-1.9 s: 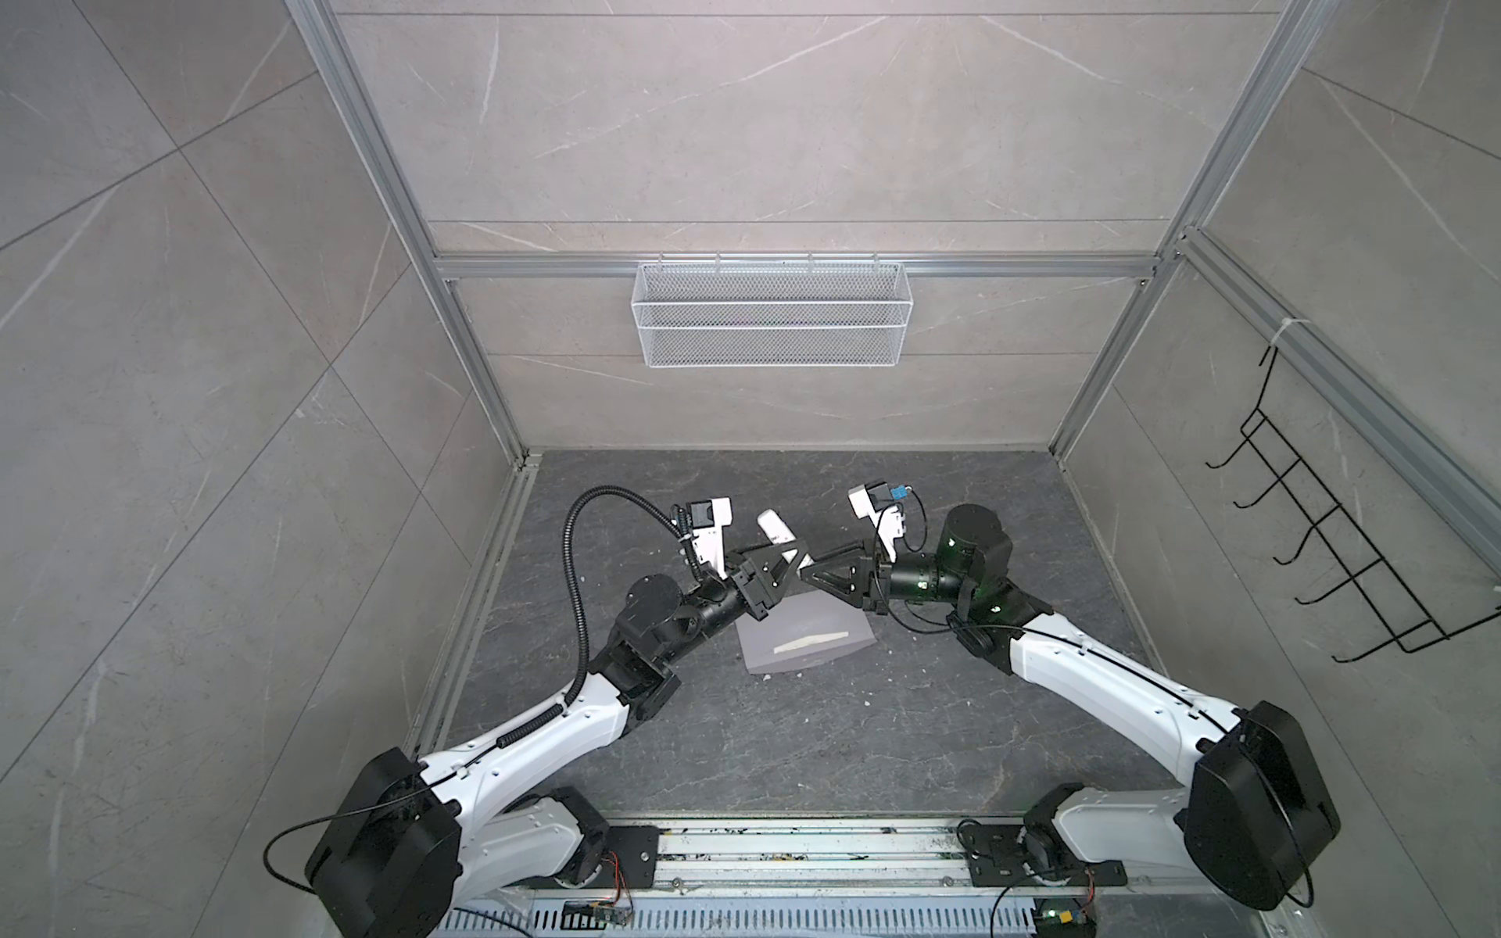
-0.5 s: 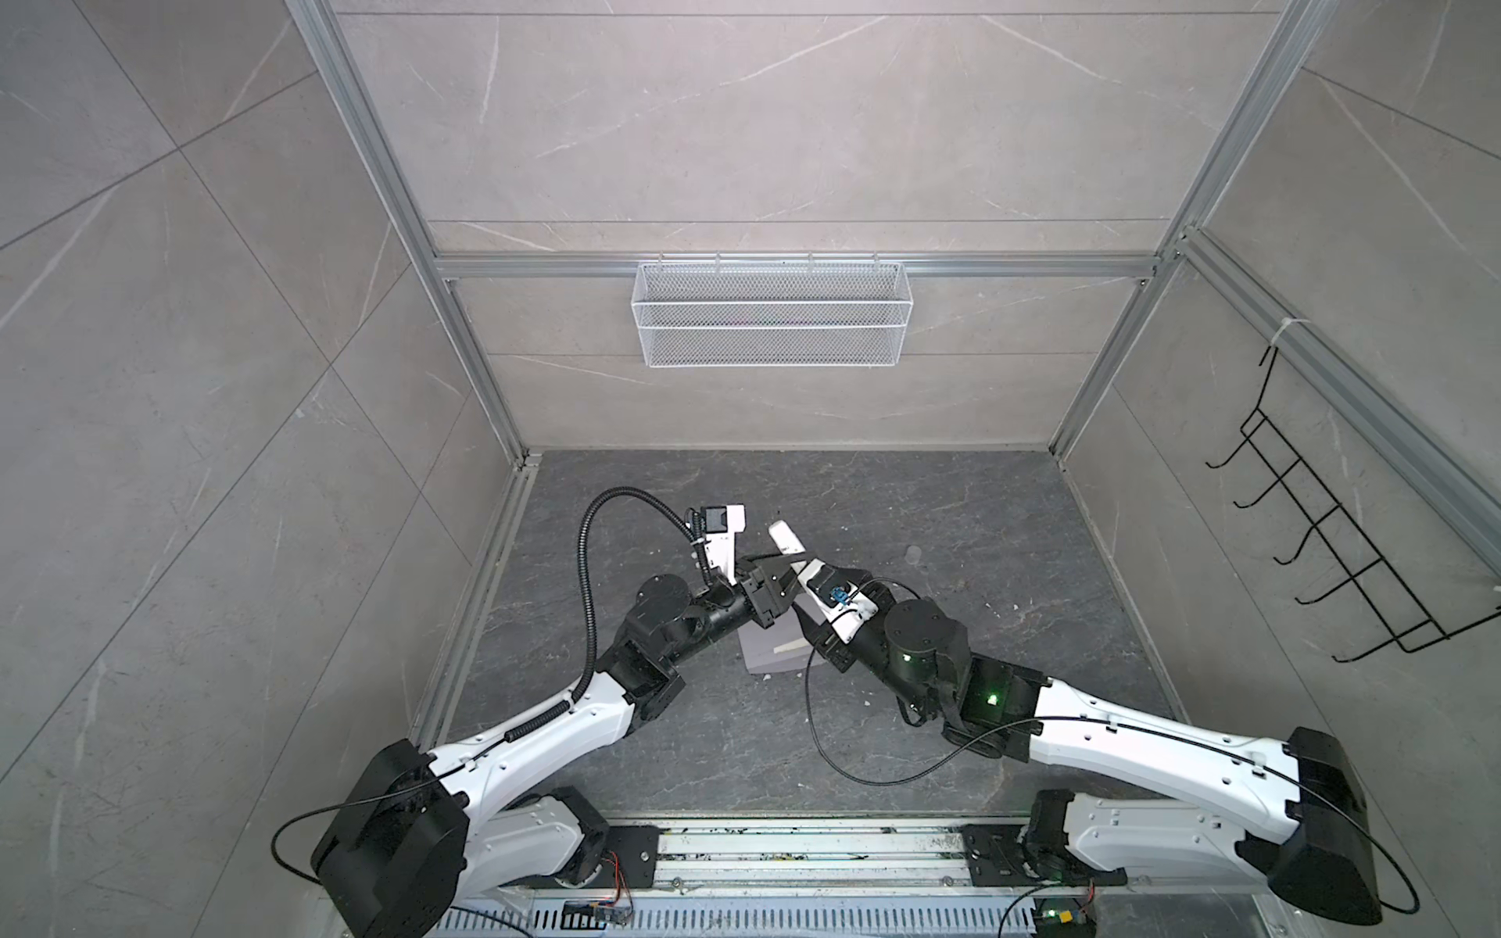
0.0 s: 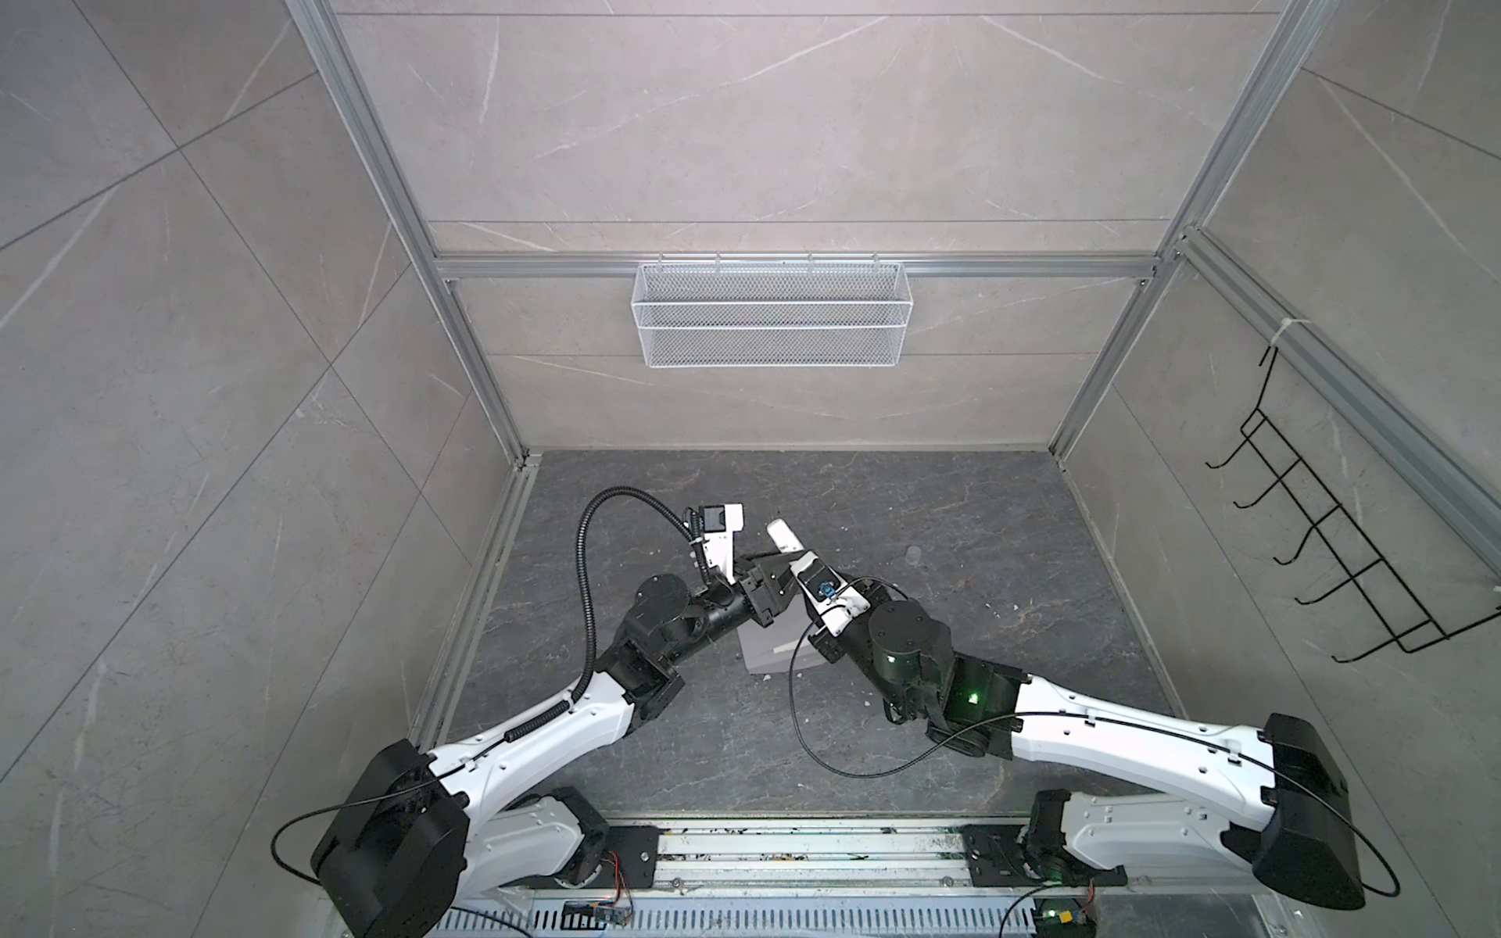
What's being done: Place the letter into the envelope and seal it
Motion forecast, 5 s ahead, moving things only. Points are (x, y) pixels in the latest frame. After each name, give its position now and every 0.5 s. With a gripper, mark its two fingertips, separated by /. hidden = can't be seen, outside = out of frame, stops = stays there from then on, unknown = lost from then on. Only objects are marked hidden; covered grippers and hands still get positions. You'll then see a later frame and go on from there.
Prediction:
right gripper: (797, 577)/(811, 567) (797, 577)/(811, 567) (799, 581)/(811, 569) (800, 585)/(811, 572) (800, 585)/(811, 572) (802, 584)/(812, 572) (816, 573)/(824, 560) (843, 556)/(859, 540) (870, 558)/(908, 537) (846, 565)/(886, 538) (814, 580)/(853, 550)

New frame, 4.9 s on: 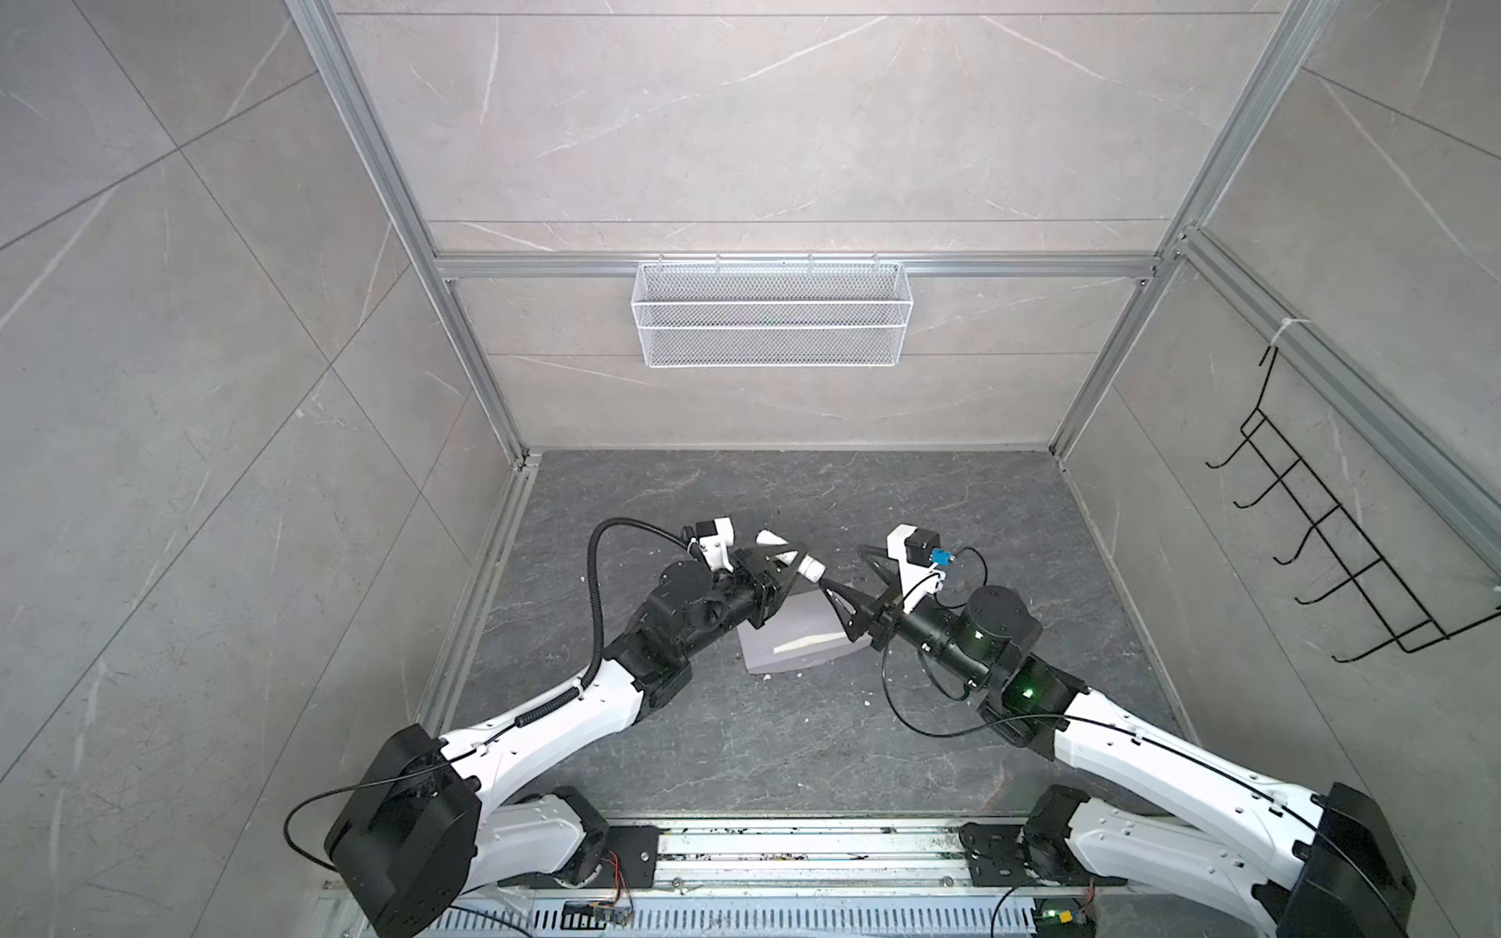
white glue stick: (790, 553) (793, 553) (794, 553) (795, 551) (797, 551) (804, 547) (817, 555) (836, 569) (874, 593) (914, 601) (931, 602)
left gripper: (804, 553)/(793, 544) (804, 551)/(793, 542) (804, 550)/(793, 542) (805, 549)/(793, 542) (808, 551)/(796, 542) (810, 550)/(796, 538) (800, 559)/(782, 542) (781, 575)/(765, 555) (800, 619)/(794, 602) (834, 660)/(822, 644) (848, 667)/(834, 651)
right gripper: (818, 582)/(858, 549) (803, 575)/(839, 553) (799, 570)/(826, 553) (797, 567)/(818, 553) (797, 567)/(815, 553) (803, 563)/(817, 552) (810, 568)/(824, 558) (828, 580)/(842, 571) (866, 601)/(878, 592) (903, 608)/(912, 597) (917, 608)/(925, 594)

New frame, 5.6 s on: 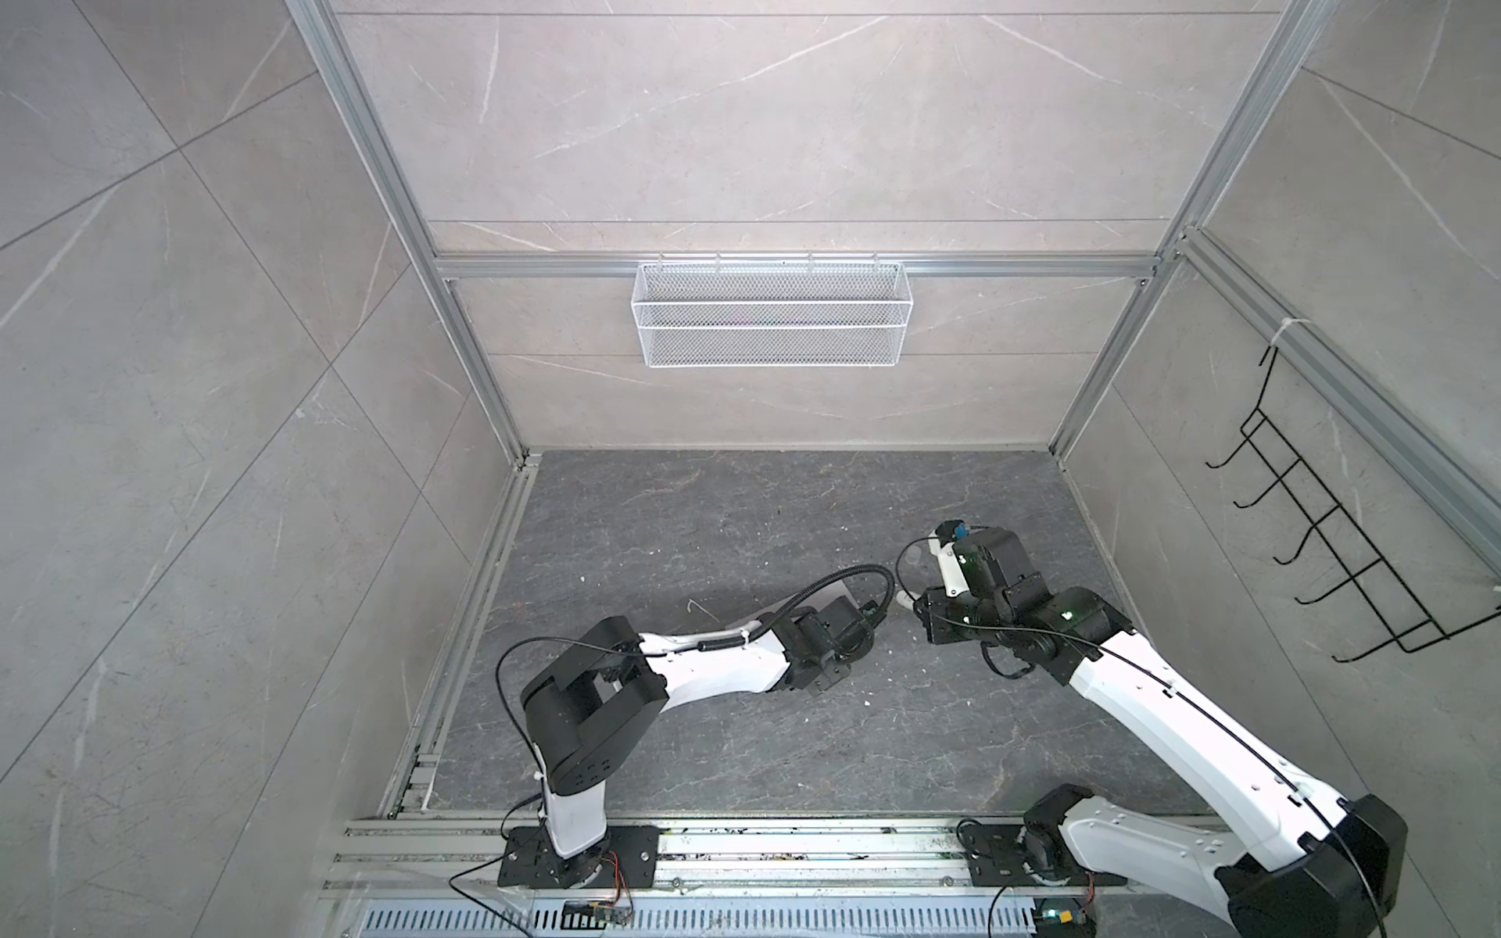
white glue stick: (926, 605) (927, 598) (924, 597) (921, 598) (918, 597) (915, 598) (915, 610) (910, 623) (882, 639) (836, 635) (816, 643)
lavender envelope: (804, 628) (803, 638) (803, 657) (805, 674) stops
left gripper: (844, 659)/(833, 645) (837, 670)/(825, 656) (836, 691)/(826, 677) (836, 708)/(827, 694) (827, 708)/(819, 694) (821, 709)/(814, 695) (821, 711)/(814, 697) (814, 710)/(808, 696) (781, 698)/(779, 682) (750, 694)/(753, 678) (751, 691)/(753, 676)
right gripper: (912, 610)/(922, 596) (915, 602)/(924, 590) (914, 603)/(923, 590) (912, 605)/(921, 591) (910, 604)/(919, 590) (907, 605)/(916, 591) (906, 615)/(914, 601) (902, 628)/(907, 614) (878, 647)/(874, 634) (837, 647)/(826, 638) (819, 652)/(807, 644)

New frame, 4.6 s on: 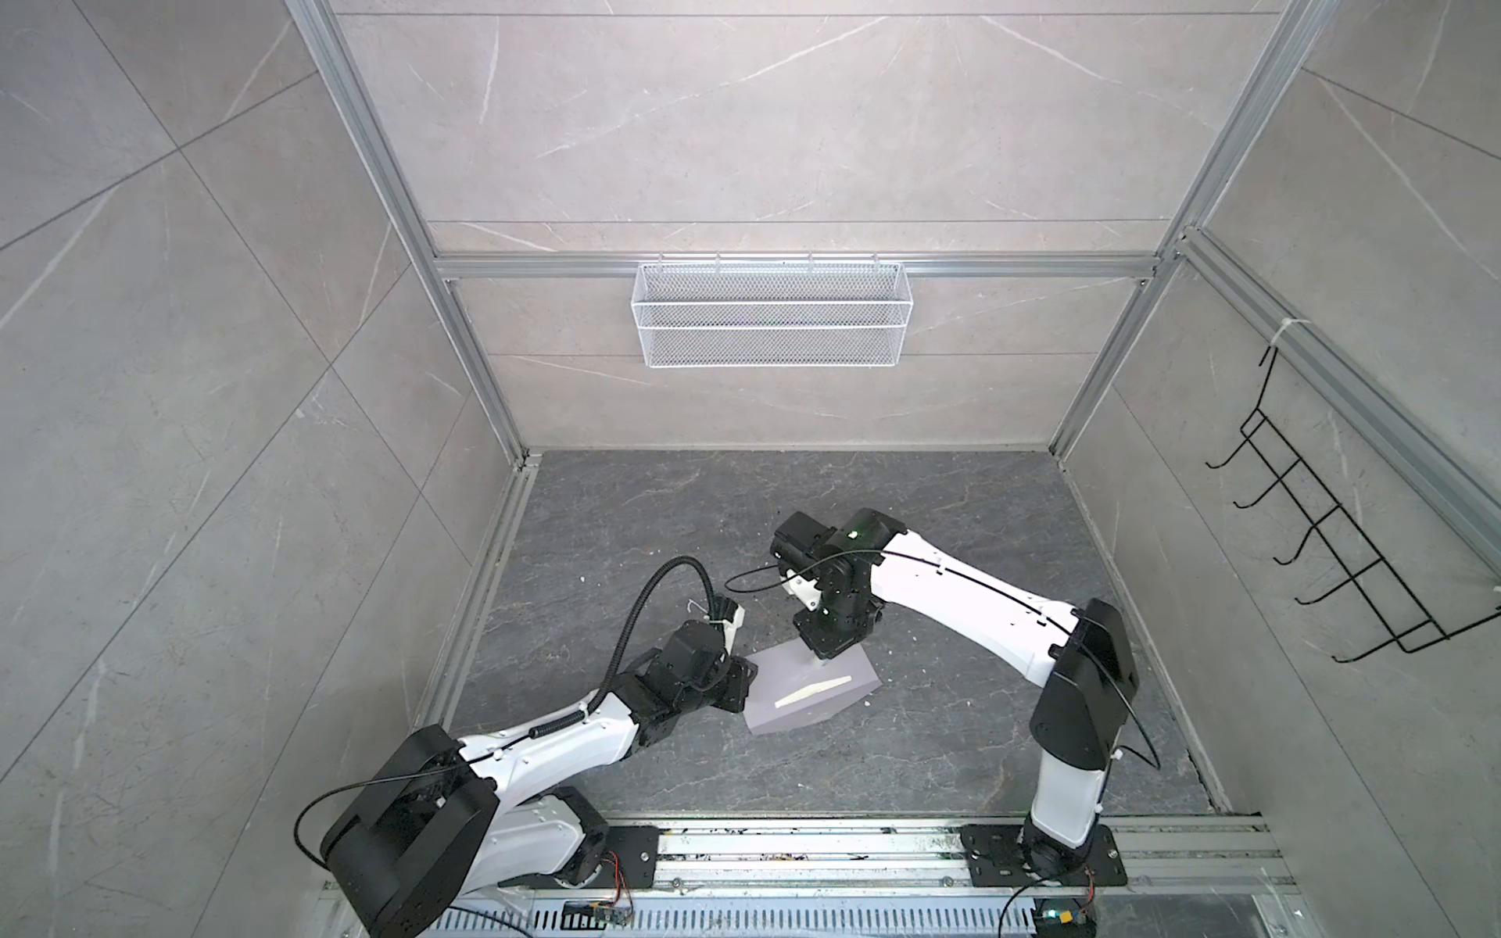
white glue stick: (828, 638) (813, 645) (799, 652) (793, 654) (793, 654) (794, 653) (801, 649) (822, 640) (835, 632) (813, 632) (786, 636)
right gripper: (830, 650)/(818, 640) (816, 652)/(804, 645) (803, 655)/(789, 650) (797, 657)/(783, 652) (797, 657)/(783, 652) (800, 655)/(786, 651) (808, 651)/(794, 647) (829, 643)/(815, 640) (842, 635)/(828, 632) (820, 635)/(806, 631) (793, 640)/(779, 634)

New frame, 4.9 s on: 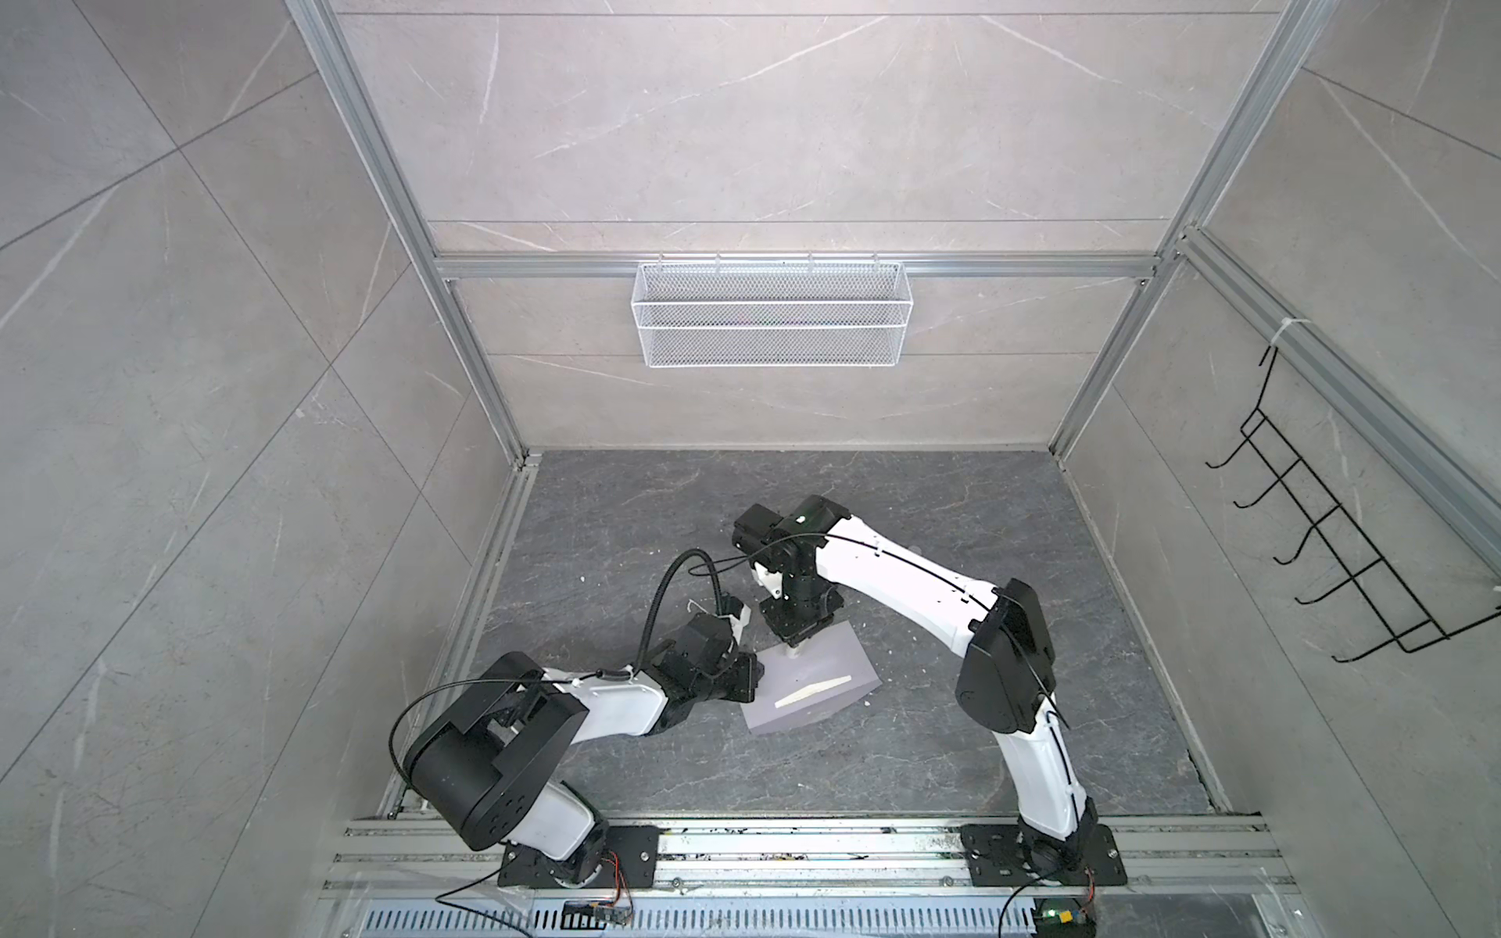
white glue stick: (788, 633) (776, 647) (776, 647) (781, 646) (793, 642) (815, 634) (822, 627) (800, 639) (788, 655) stops
right gripper: (795, 638)/(781, 631) (783, 650)/(769, 645) (783, 650)/(769, 645) (788, 650)/(774, 643) (800, 646)/(786, 640) (822, 636)/(808, 632) (828, 631)/(814, 625) (806, 645)/(792, 638) (795, 660)/(781, 653) stops

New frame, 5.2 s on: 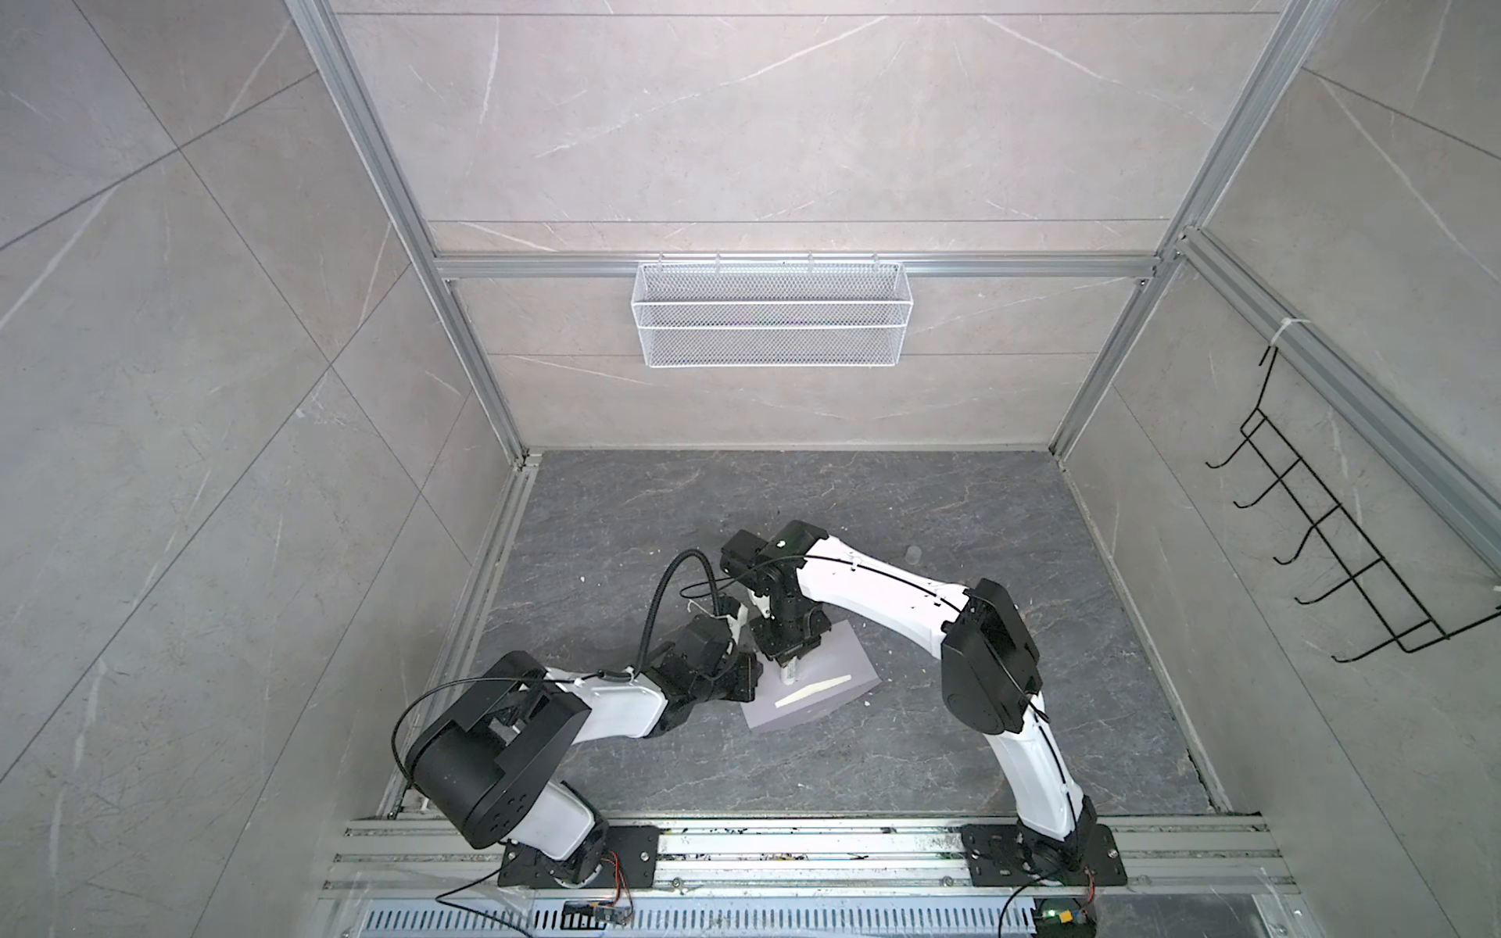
white glue stick: (788, 654) (792, 645) (807, 620) (828, 591) (821, 572) (818, 558) (813, 552) (807, 556) (799, 560) stops
left gripper: (758, 685)/(758, 673) (758, 685)/(758, 673) (758, 685)/(758, 673) (760, 659)/(765, 640) (762, 607)/(760, 596) (760, 567)/(750, 560) (775, 588)/(748, 551) (790, 575)/(772, 539) (789, 572)/(775, 542) (789, 566)/(778, 544) (791, 556)/(781, 542)
right gripper: (795, 654)/(781, 650) (799, 648)/(785, 642) (810, 627)/(799, 617) (823, 600)/(818, 586) (818, 582)/(821, 565) (816, 567)/(823, 553) (807, 559)/(817, 547) (797, 563)/(809, 551) (792, 567)/(803, 555) stops

